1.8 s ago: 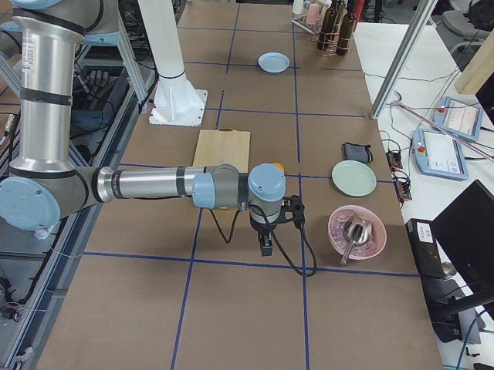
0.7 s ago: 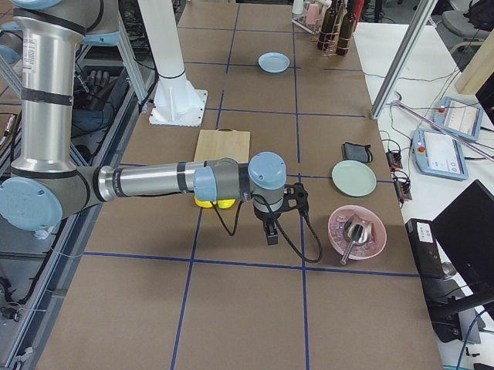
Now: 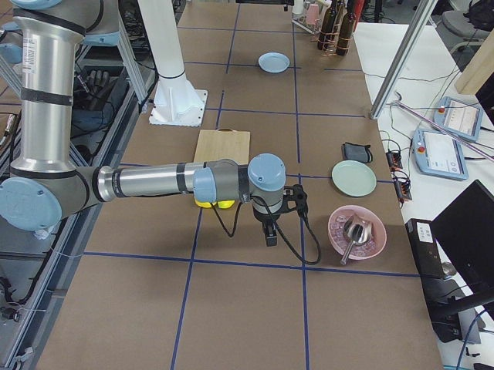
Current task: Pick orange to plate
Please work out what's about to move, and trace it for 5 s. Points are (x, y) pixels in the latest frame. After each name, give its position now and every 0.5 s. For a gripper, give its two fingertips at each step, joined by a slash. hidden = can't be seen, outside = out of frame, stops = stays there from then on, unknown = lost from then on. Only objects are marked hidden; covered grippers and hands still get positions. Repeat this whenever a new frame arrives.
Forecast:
light blue plate: (274, 62) (274, 62) (274, 63) (274, 63) (274, 64) (275, 75) (276, 89) (278, 103) (278, 108) stops
robot's left gripper: (292, 6)/(285, 11) (281, 28)/(279, 32) (273, 45)/(272, 50) (272, 52)/(271, 58) (273, 57)/(273, 57) (275, 57)/(275, 57) (283, 65)/(283, 65) (275, 90)/(275, 90) (273, 97)/(273, 97) (270, 86)/(272, 90) (286, 42)/(283, 50)

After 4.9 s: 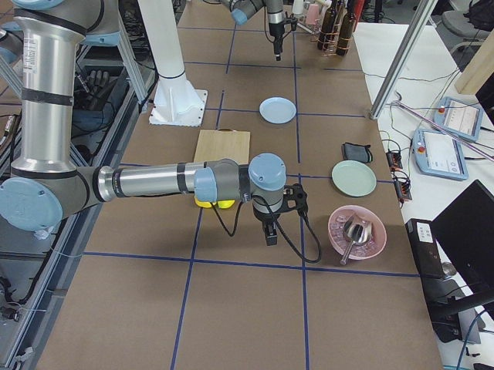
orange: hidden hidden hidden (276, 172) (276, 172) (276, 172) (276, 172) (277, 165) (279, 158) (280, 147) (280, 128)
robot's left gripper: (280, 54)/(278, 62) (296, 9)/(290, 18) outside outside stops
robot's right gripper: (265, 214)/(270, 240) (266, 203)/(271, 227) (278, 176)/(282, 199) (282, 157)/(286, 176) (283, 155)/(288, 171) (281, 158)/(286, 174) (276, 162)/(281, 177) (273, 165)/(278, 180) (273, 164)/(278, 176) (281, 135)/(284, 146) (285, 107)/(286, 116)

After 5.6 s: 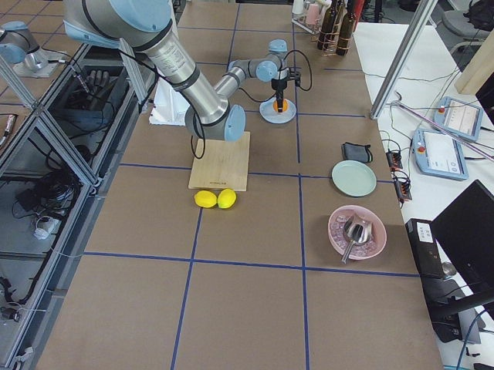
robot's right gripper: (280, 104)/(281, 112) (279, 105)/(279, 114) (279, 102)/(278, 113) (288, 92)/(288, 104) (300, 101)/(304, 115) (303, 143)/(313, 161) (277, 203)/(286, 227) (246, 234)/(251, 261) (247, 231)/(250, 258) stops

